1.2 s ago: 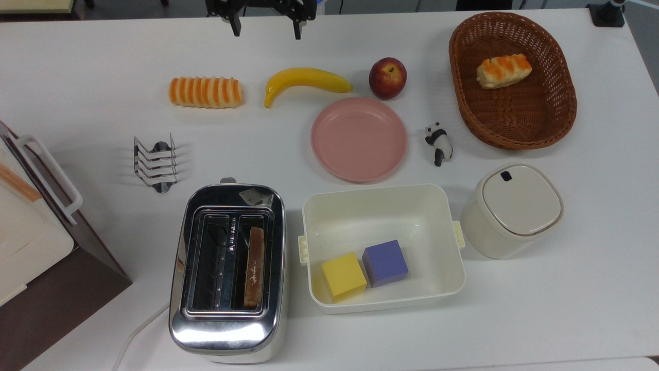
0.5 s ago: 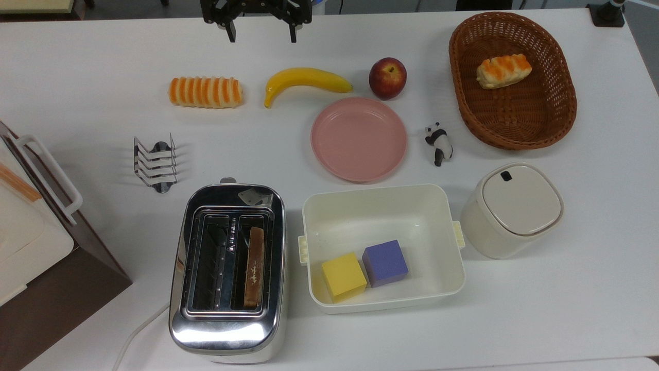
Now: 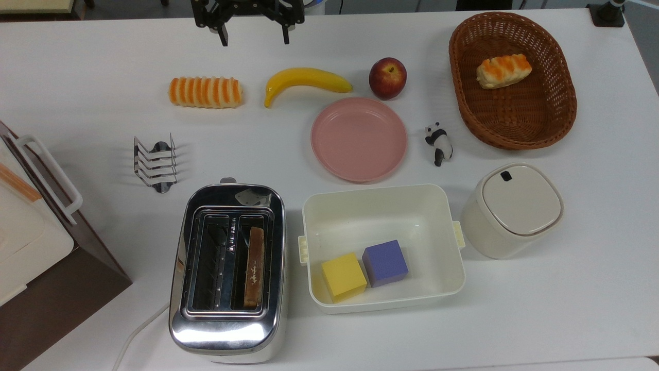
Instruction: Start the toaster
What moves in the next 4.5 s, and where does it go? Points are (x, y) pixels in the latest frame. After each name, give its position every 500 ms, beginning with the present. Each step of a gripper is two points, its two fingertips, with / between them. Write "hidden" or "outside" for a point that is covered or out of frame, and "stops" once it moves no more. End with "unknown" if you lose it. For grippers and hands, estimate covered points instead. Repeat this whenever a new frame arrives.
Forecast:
gripper: (229, 42)/(285, 40) (238, 68)/(276, 67) (240, 79)/(241, 79) (235, 127)/(235, 127) (229, 158)/(229, 158) (225, 181)/(226, 181) (229, 190)/(230, 190) (222, 171)/(224, 171) (211, 53)/(241, 51) (211, 25)/(269, 19)

